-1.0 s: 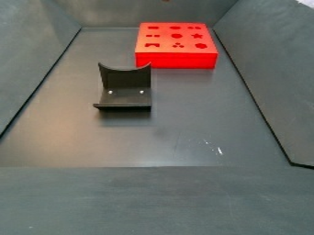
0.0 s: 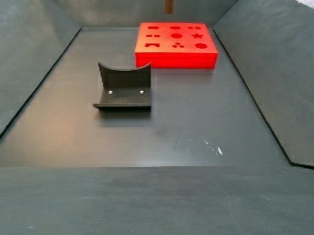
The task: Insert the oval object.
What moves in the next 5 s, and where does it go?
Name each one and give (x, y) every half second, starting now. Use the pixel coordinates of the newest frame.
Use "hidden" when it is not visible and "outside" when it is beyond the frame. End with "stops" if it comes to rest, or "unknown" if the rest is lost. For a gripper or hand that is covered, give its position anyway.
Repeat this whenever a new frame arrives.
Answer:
brown oval peg: (169, 6) (168, 5) (166, 4) (165, 4) (164, 6) (167, 8) (171, 9) (174, 10) (175, 11) (176, 13) (178, 14)

